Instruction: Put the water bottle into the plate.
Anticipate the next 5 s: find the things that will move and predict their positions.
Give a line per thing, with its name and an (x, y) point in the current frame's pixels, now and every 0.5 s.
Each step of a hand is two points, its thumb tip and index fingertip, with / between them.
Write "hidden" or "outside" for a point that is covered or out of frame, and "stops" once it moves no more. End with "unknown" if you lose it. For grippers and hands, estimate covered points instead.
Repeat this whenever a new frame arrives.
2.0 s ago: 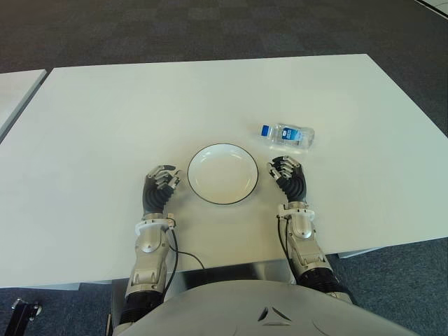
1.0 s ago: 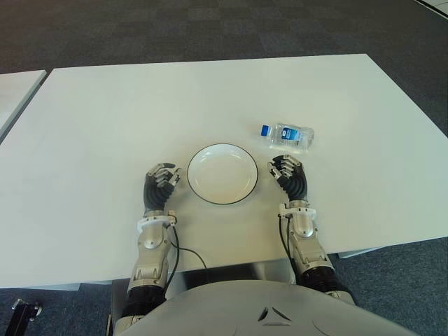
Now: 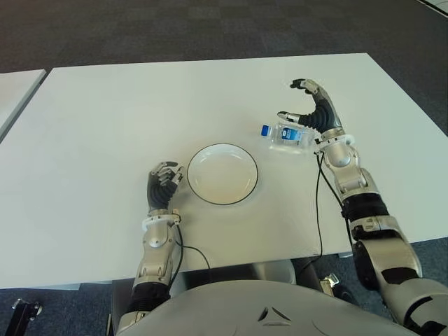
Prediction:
clear water bottle with blue cap: (289, 135) (289, 135) (289, 135) (288, 136) (290, 139) (293, 140) (294, 141) (294, 141) (294, 141) (293, 139) (280, 130)
right robot hand: (278, 113)/(290, 86) (272, 108)/(285, 69) (270, 122)/(281, 97) (271, 144)/(279, 123) (274, 151)/(284, 126) (280, 155)/(290, 127) (281, 155)/(294, 129) (280, 155)/(295, 128) (280, 154)/(296, 129) (277, 151)/(296, 127) (262, 142)/(282, 118)

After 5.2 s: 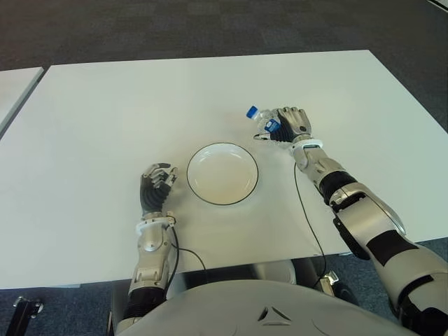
clear water bottle with blue cap: (271, 125) (253, 126) (235, 138) (226, 164) (227, 180) (226, 179) (225, 177) stops
right robot hand: (253, 137)/(273, 112) (235, 142)/(251, 110) (221, 159)/(229, 122) (220, 187)/(218, 149) (230, 201)/(220, 167) (228, 200)/(218, 165) (228, 199)/(214, 162) (228, 199)/(202, 163) (223, 200)/(203, 161) (223, 192)/(204, 149) (222, 184)/(206, 138)

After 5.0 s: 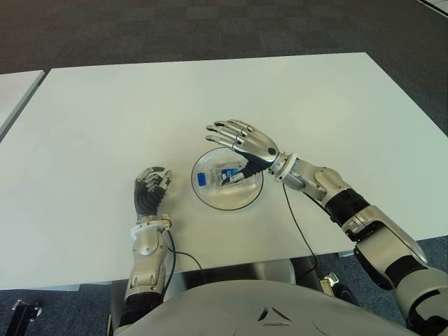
right robot hand: (222, 184)/(206, 138) (238, 164)/(238, 114) (268, 146)/(283, 104) (271, 151)/(297, 115) (272, 158)/(297, 133) (273, 158)/(288, 146) (267, 159)/(279, 149) (265, 160)/(276, 151) (265, 161)/(274, 153) stops

